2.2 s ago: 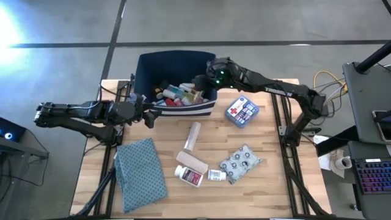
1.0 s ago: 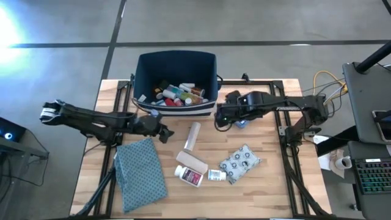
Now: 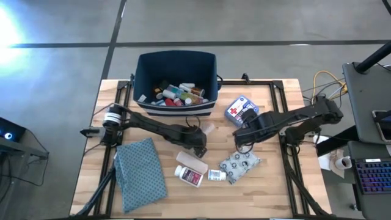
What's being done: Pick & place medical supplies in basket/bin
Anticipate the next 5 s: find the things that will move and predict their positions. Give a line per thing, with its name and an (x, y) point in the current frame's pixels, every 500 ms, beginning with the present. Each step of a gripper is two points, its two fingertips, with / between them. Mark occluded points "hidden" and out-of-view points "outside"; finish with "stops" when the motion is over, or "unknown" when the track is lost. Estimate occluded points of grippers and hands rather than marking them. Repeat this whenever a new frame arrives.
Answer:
slim pale wrapped bandage roll: (201, 134) (209, 137) (207, 109) (190, 83) (169, 76) (166, 96) stops
thick beige bandage roll: (192, 163) (192, 163) (192, 163) (192, 163) (192, 163) (192, 163) (191, 163) (190, 163) (191, 162) (182, 148) (180, 94)
white pill bottle with magenta label: (189, 176) (189, 176) (189, 176) (189, 176) (189, 176) (189, 176) (189, 177) (186, 182) (182, 192) (182, 193) (184, 190)
robot's left gripper: (191, 141)/(199, 147) (195, 141)/(199, 144) (210, 130)/(213, 133) (163, 83)/(167, 85) (157, 84)/(166, 87) (157, 92)/(165, 97) (167, 114)/(174, 120) (170, 123)/(176, 130) (152, 119)/(159, 126) (147, 126)/(155, 132) (148, 132)/(155, 138)
robot's right gripper: (244, 130)/(257, 122) (252, 124)/(265, 117) (253, 118)/(266, 112) (245, 118)/(258, 112) (228, 138)/(237, 129) (206, 152)/(213, 141) (196, 165)/(201, 153) (188, 171)/(193, 159) (187, 167)/(193, 155) (181, 151)/(184, 146) (175, 101)/(178, 95)

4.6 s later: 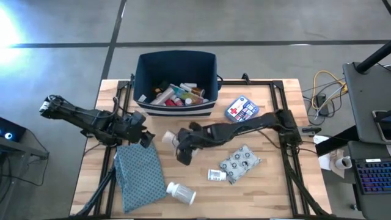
thick beige bandage roll: (180, 144) (180, 82) (181, 89) (176, 98) stops
white pill bottle with magenta label: (182, 193) (184, 189) (186, 184) (187, 182) (186, 183) (185, 186) (184, 189) (184, 189) (189, 191) (191, 186) (188, 182)
robot's left gripper: (147, 128)/(154, 135) (151, 134)/(158, 140) (156, 145)/(162, 152) (157, 145)/(162, 152) (162, 151)/(164, 162) (170, 158)/(167, 171) (176, 174)/(172, 186) (181, 181)/(176, 193) (186, 184)/(183, 195) (188, 178)/(185, 190) (183, 175)/(182, 187)
robot's right gripper: (178, 146)/(180, 141) (178, 88)/(182, 83) (182, 86)/(188, 79) (180, 99)/(187, 88) (205, 123)/(211, 110) (217, 144)/(224, 131) (224, 154)/(231, 141) (226, 155)/(233, 141) (230, 151)/(236, 139) (230, 149)/(237, 136) (230, 146)/(237, 133)

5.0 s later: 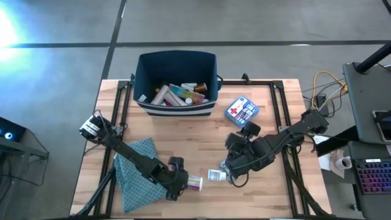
white pill bottle with magenta label: (188, 182) (184, 178) (184, 174) (184, 156) (185, 117) (183, 83) (179, 87) (182, 87) (184, 89) stops
small white pill bottle: (217, 175) (217, 175) (217, 175) (217, 175) (217, 175) (217, 175) (217, 175) (217, 175) (216, 176) (212, 175) (201, 115)
robot's left gripper: (183, 175)/(182, 187) (178, 171)/(178, 183) (179, 171)/(180, 183) (180, 151)/(182, 163) (181, 116)/(186, 128) (173, 77)/(180, 86) (164, 71)/(172, 84) (165, 96)/(173, 111) (158, 127)/(166, 141) (158, 135)/(165, 148) (158, 134)/(165, 148)
robot's right gripper: (230, 146)/(237, 133) (229, 143)/(237, 131) (229, 143)/(237, 131) (229, 143)/(237, 131) (229, 143)/(237, 131) (230, 139)/(238, 127) (233, 140)/(242, 129) (227, 171)/(228, 157) (213, 181)/(214, 168) (210, 179)/(213, 169) (191, 124)/(198, 116)

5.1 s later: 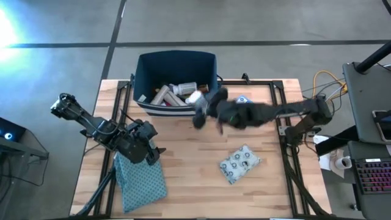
small white pill bottle: (199, 100) (200, 79) (202, 94) stops
small grey patterned pouch: (239, 164) (239, 164) (239, 164) (239, 164) (239, 163) (239, 161) (238, 157) (240, 145) (240, 142) (234, 140) (215, 132)
blue first aid box: (242, 111) (242, 111) (242, 111) (242, 111) (242, 111) (242, 111) (242, 111) (242, 111) (242, 111) (240, 110) (233, 103)
robot's left gripper: (158, 134)/(165, 148) (157, 130)/(166, 143) (153, 118)/(164, 130) (153, 109)/(164, 121) (158, 110)/(168, 123) (167, 116)/(175, 130) (170, 120)/(176, 134) (174, 122)/(180, 135) stops
robot's right gripper: (190, 106)/(197, 98) (188, 75)/(196, 70) (192, 80)/(202, 70) (218, 111)/(226, 98) (240, 158)/(249, 147) (241, 184)/(253, 179) (236, 178)/(248, 176) (241, 165)/(253, 165) (255, 152)/(266, 146) (250, 150)/(257, 140) (226, 143)/(229, 131)

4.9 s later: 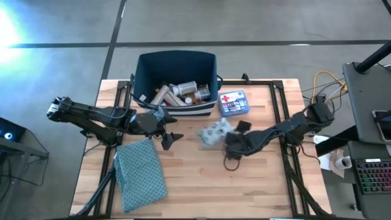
small grey patterned pouch: (217, 132) (208, 131) (208, 131) (207, 131) (205, 131) (205, 133) (197, 151) (187, 167) (183, 174) (184, 172) (185, 170)
robot's left gripper: (177, 121)/(183, 134) (174, 125)/(181, 137) (172, 127)/(180, 138) (172, 129)/(179, 139) (172, 129)/(179, 139) (172, 129)/(179, 139) (172, 131)/(179, 142) (164, 144)/(171, 154) (161, 175)/(166, 180) (164, 185)/(172, 187) (176, 180)/(185, 181)
robot's right gripper: (232, 142)/(236, 131) (224, 144)/(229, 133) (217, 144)/(218, 132) (213, 142)/(215, 130) (210, 139)/(211, 134) (209, 141)/(209, 141) (201, 133)/(201, 133) (209, 128)/(209, 128) (199, 163)/(200, 159) (192, 171)/(195, 164) (192, 177)/(194, 171)

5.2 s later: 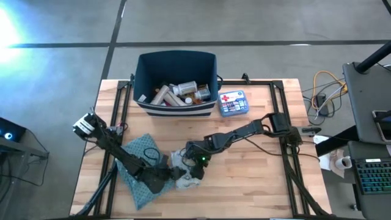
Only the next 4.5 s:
small grey patterned pouch: (186, 169) (186, 171) (182, 170) (173, 147) (156, 104) (153, 75) (172, 89) (168, 82) stops
robot's left gripper: (179, 170)/(187, 171) (183, 169)/(191, 171) (182, 167)/(190, 169) (184, 156)/(187, 158) (159, 102)/(164, 106) (149, 59)/(156, 62) (162, 56)/(172, 62) (170, 71)/(177, 80) (177, 86)/(184, 94) (179, 82)/(186, 90)
robot's right gripper: (192, 179)/(195, 173) (192, 181)/(193, 175) (191, 181)/(191, 175) (190, 169)/(189, 161) (215, 120)/(219, 112) (223, 110)/(229, 104) (236, 100)/(244, 97) (242, 93)/(249, 92) (238, 86)/(245, 86) (234, 95)/(241, 94)

